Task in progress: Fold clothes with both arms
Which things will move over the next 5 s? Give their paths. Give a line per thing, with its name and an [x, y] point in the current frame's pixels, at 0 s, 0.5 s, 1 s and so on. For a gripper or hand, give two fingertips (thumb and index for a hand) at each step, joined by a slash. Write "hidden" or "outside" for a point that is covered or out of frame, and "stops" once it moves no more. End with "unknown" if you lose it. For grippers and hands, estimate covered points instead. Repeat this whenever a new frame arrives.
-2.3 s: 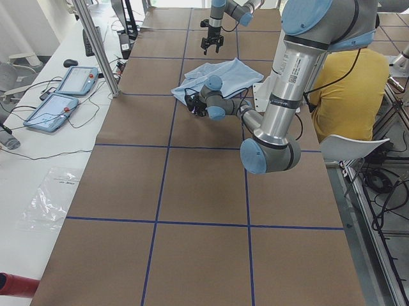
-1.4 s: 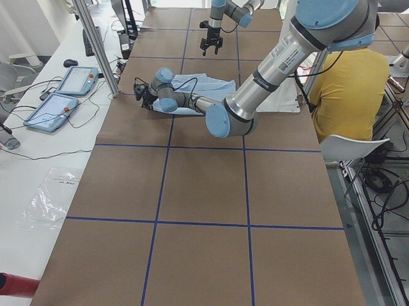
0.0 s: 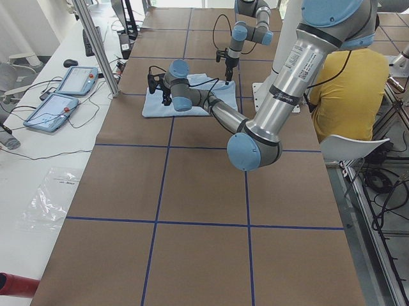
robot's right gripper: [226, 85]/[226, 77] [229, 86]/[224, 77] [223, 86]/[217, 77] [219, 72]/[213, 64] [220, 68]/[214, 59] [214, 78]/[209, 69] [210, 86]/[206, 76] [206, 84]/[201, 75] [207, 67]/[202, 59] [209, 69]/[208, 60] [220, 79]/[226, 73]

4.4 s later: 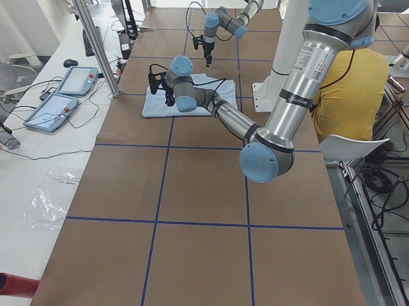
robot's left gripper: [166, 103]/[163, 86] [168, 100]/[165, 84] [168, 100]/[165, 84] [168, 100]/[165, 83] [168, 100]/[165, 83] [168, 99]/[165, 83] [168, 99]/[165, 83] [175, 100]/[170, 83] [208, 101]/[202, 87] [226, 105]/[219, 93] [235, 114]/[227, 104]
robot's right gripper: [208, 67]/[205, 59] [218, 77]/[222, 70] [226, 82]/[235, 79] [228, 85]/[238, 83] [228, 86]/[237, 84] [229, 86]/[234, 86] [229, 86]/[229, 86] stops

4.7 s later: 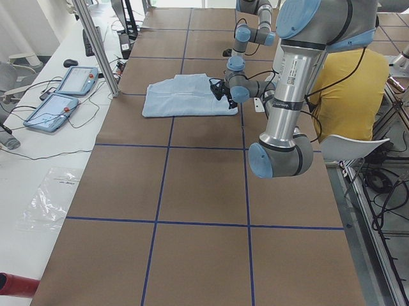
light blue shirt: [190, 97] [190, 97] [190, 97] [190, 97] [190, 96] [194, 95] [199, 94] [198, 94] [194, 94] [190, 94] [185, 94]
robot's left gripper: [229, 108]/[222, 97] [236, 115]/[229, 105] [238, 115]/[231, 106] [239, 116]/[233, 108] [236, 112]/[236, 111] [236, 103]/[236, 103] [241, 89]/[241, 89] [239, 83]/[239, 83] [209, 82]/[209, 82] [182, 94]/[182, 94] [164, 104]/[164, 104]
robot's right gripper: [230, 85]/[230, 85] [230, 85]/[230, 85] [230, 85]/[230, 85] [230, 85]/[230, 85] [230, 85]/[230, 85] [231, 82]/[231, 82] [241, 73]/[241, 73] [235, 66]/[235, 66] [210, 63]/[210, 63] [187, 72]/[187, 72] [172, 80]/[172, 80]

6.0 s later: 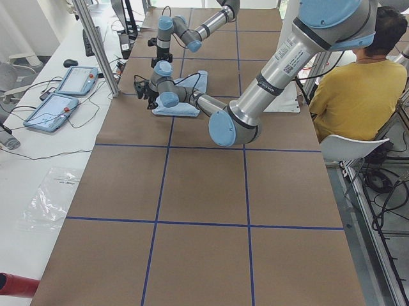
robot's left gripper: [149, 109]/[146, 100] [152, 121]/[153, 111] [145, 151]/[154, 135] [150, 175]/[162, 158] [143, 203]/[157, 184] [146, 207]/[158, 187] [156, 206]/[167, 186] [158, 202]/[169, 182] [164, 202]/[175, 182] [165, 200]/[176, 180] [165, 199]/[176, 179]
robot's right gripper: [157, 74]/[167, 70] [162, 55]/[170, 51] [173, 30]/[177, 25] [184, 16]/[185, 11] [193, 12]/[193, 7] [198, 13]/[198, 7] stops

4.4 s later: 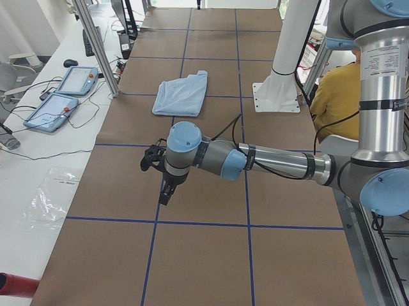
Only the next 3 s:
human hand: outside outside outside outside outside [361, 69]/[358, 63] [361, 80]/[357, 74]
robot's left gripper: [165, 201]/[176, 181] [165, 199]/[176, 179] [166, 198]/[177, 178] [166, 194]/[178, 175] stops

